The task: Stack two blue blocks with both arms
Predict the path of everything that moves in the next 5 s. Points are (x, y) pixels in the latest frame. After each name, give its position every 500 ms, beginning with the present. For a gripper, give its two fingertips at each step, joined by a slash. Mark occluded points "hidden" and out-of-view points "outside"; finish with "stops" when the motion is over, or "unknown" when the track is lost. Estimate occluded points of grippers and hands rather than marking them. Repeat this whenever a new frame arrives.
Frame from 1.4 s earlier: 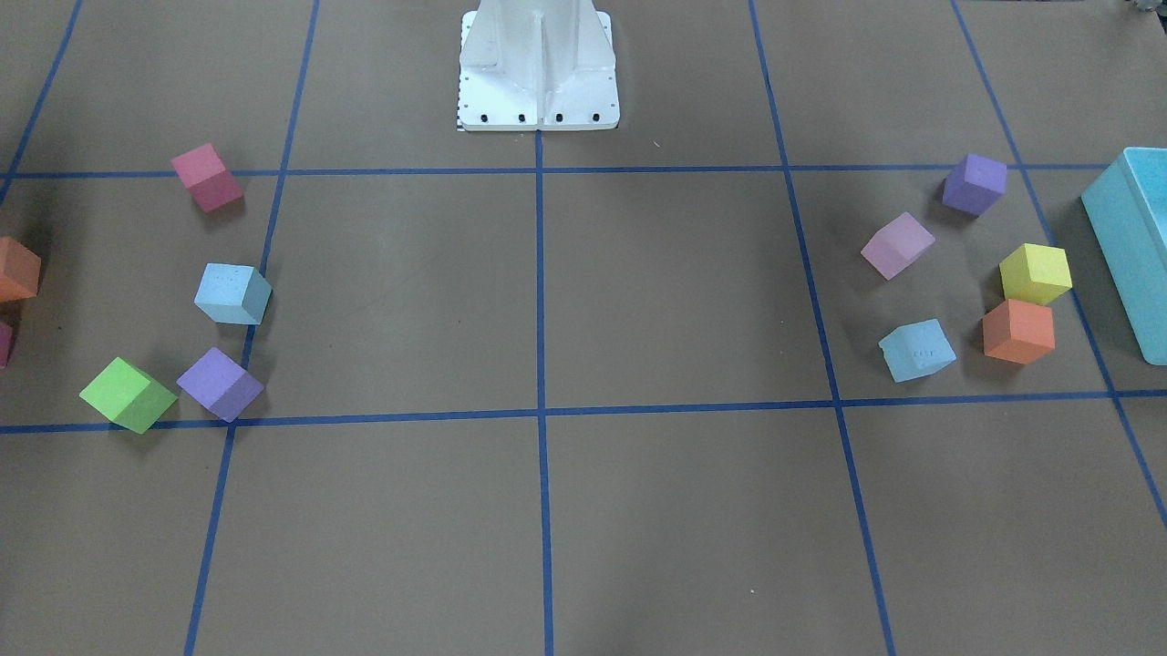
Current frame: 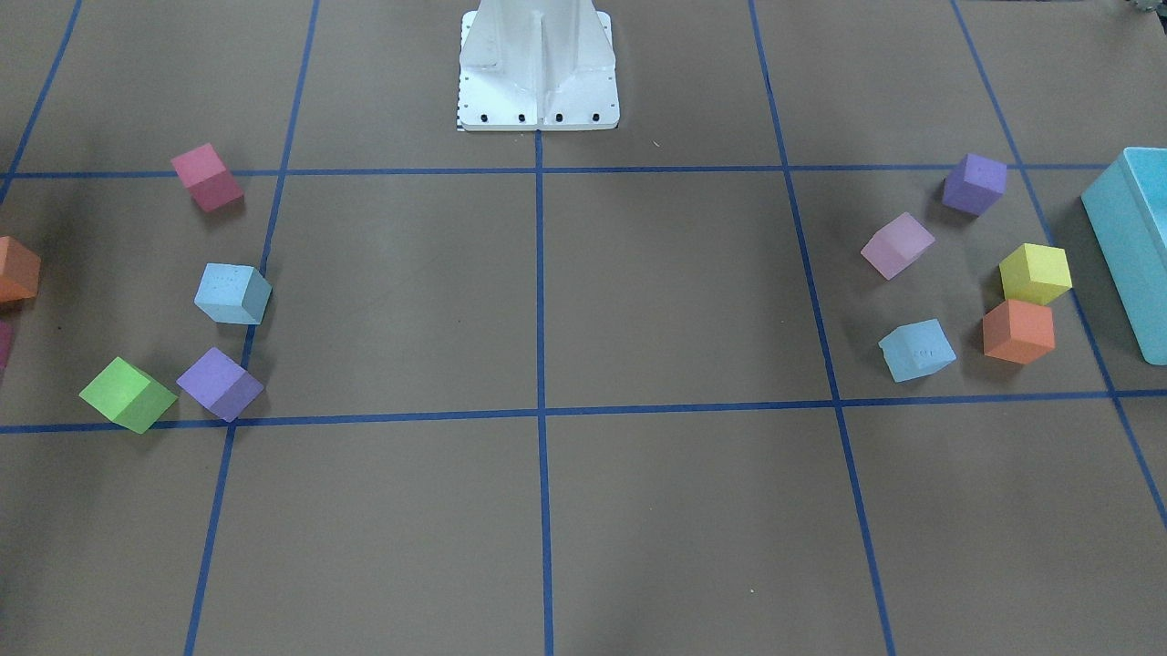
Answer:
robot's right gripper: outside (44, 312)/outside (121, 330)/(48, 326) (187, 328)/(116, 323) (217, 324)/(148, 319) (249, 307)/(185, 305) (249, 296)/(187, 296) (250, 291)/(191, 290) (254, 290)/(195, 290) (252, 293)/(193, 293) (259, 291)/(203, 290)

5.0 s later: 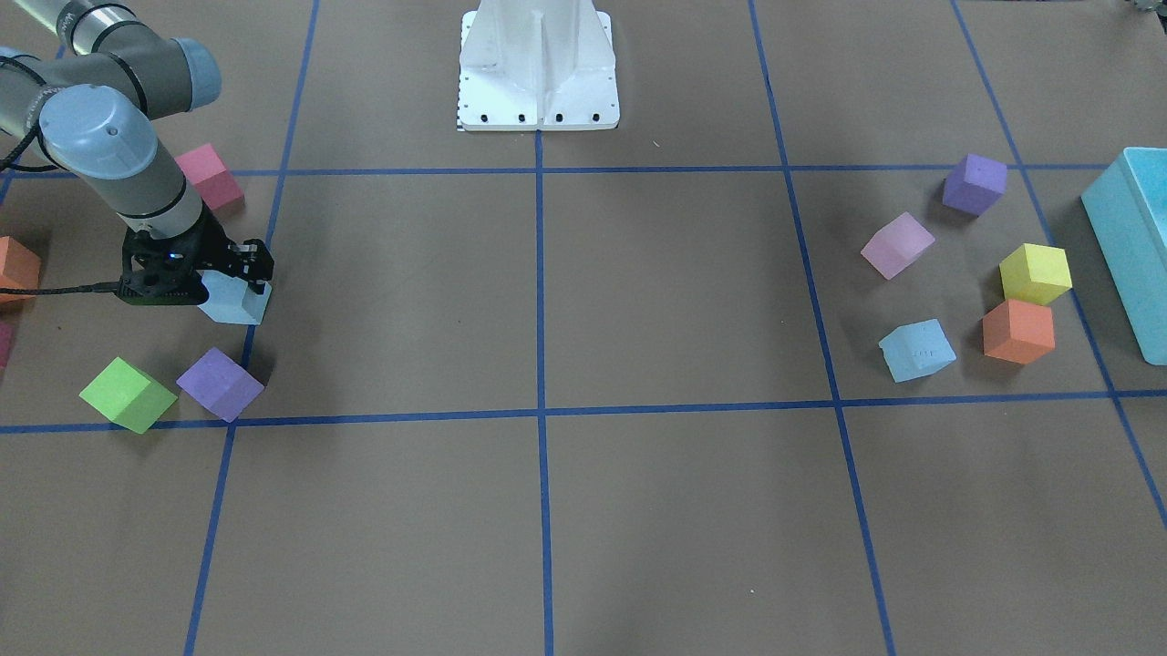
light blue block: (233, 293) (238, 293) (243, 292) (269, 293) (353, 297) (438, 301) (485, 304) (501, 306) (516, 307) (519, 300) (522, 292)
robot's left gripper: outside outside outside outside outside outside outside outside/(1134, 291) (1106, 313)/(1042, 321) (1070, 332)/(1007, 343) (1048, 347)/(987, 361)
robot's right gripper: (260, 291)/(204, 291) (261, 298)/(218, 299) (266, 295)/(225, 298) (286, 293)/(244, 297) (380, 283)/(336, 288) (463, 286)/(419, 293) (521, 312)/(479, 318) (537, 310)/(495, 316) (538, 308)/(497, 311) (538, 302)/(498, 303) (542, 295)/(502, 296)

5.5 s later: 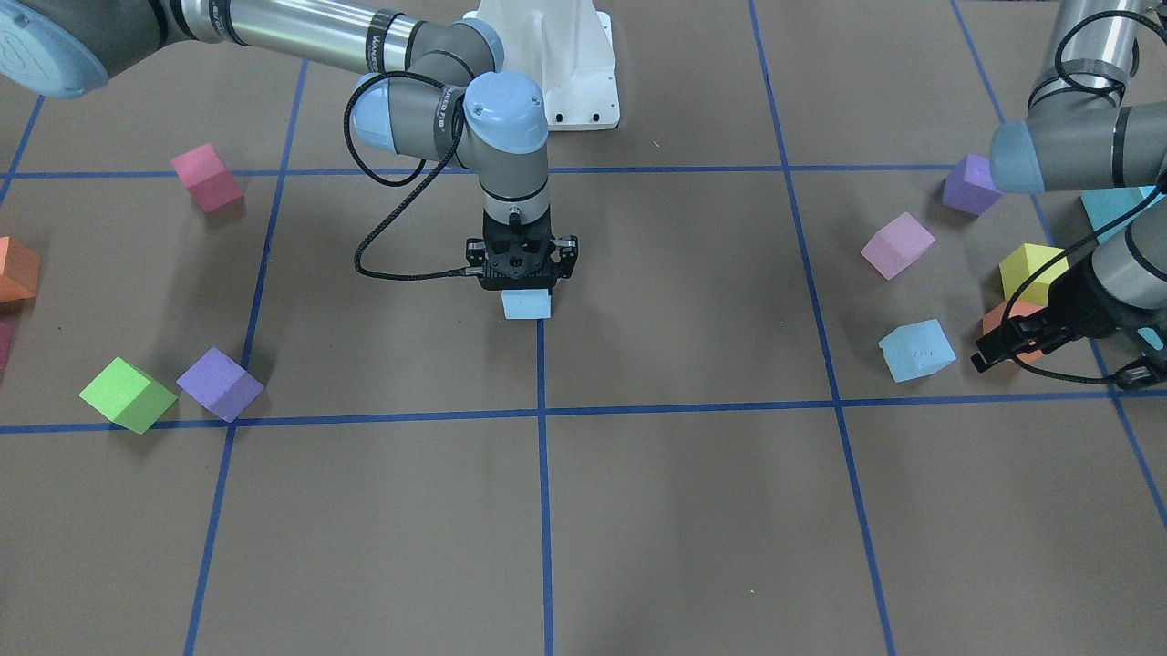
light blue block: (917, 350) (917, 350) (917, 350) (917, 350) (917, 350) (917, 350) (917, 350) (911, 346) (899, 339) (886, 332) (810, 323)
robot's left gripper: (1040, 349)/(979, 365) (1035, 352)/(975, 367) (1011, 356)/(951, 370) (990, 350)/(932, 363) (967, 345)/(910, 358) (961, 345)/(905, 358) (953, 344)/(897, 357) (944, 357)/(897, 367) (932, 360)/(896, 367) (914, 349)/(882, 354) (801, 318)/(763, 321)
robot's right gripper: (546, 295)/(507, 296) (554, 295)/(513, 296) (566, 289)/(505, 292) (567, 285)/(504, 288) (546, 287)/(480, 291) (530, 291)/(463, 296) (523, 296)/(456, 300) (515, 301)/(448, 306) (511, 304)/(443, 308) (478, 304)/(408, 310) (431, 318)/(360, 325)

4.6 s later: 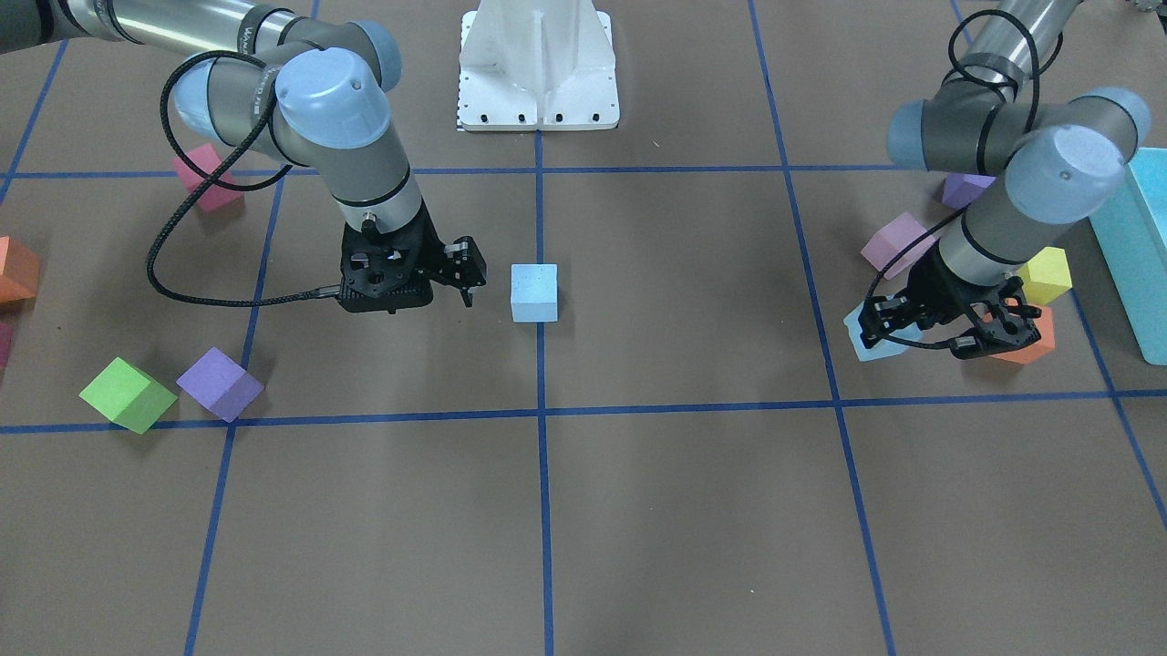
light blue block: (882, 330) (783, 321) (684, 312) (585, 302) (549, 296) (542, 291) (543, 282) (538, 277) stops
robot's left gripper: (898, 338)/(865, 343) (767, 312)/(728, 314) (686, 318)/(646, 320) (610, 311)/(569, 313) (568, 304)/(528, 306) (564, 303)/(525, 303) (565, 294)/(525, 295) (558, 291)/(517, 292) (561, 288)/(510, 288) (566, 279)/(498, 278) (581, 274)/(512, 272)
robot's right gripper: (465, 306)/(396, 312) (414, 324)/(342, 332) (340, 346)/(263, 355) (264, 359)/(182, 370) (240, 360)/(157, 370) stops

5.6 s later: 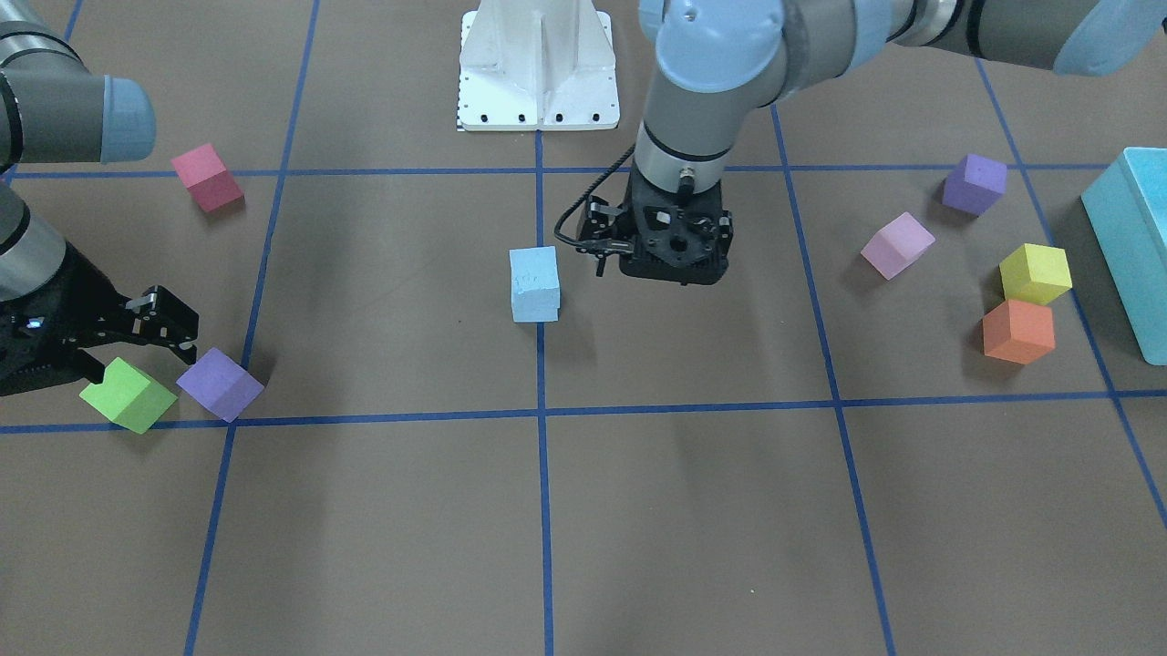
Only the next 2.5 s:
robot's left gripper: (681, 282)/(604, 273) (967, 326)/(877, 310) outside outside outside outside
robot's right gripper: (190, 359)/(104, 376) (78, 369)/outside outside outside outside outside

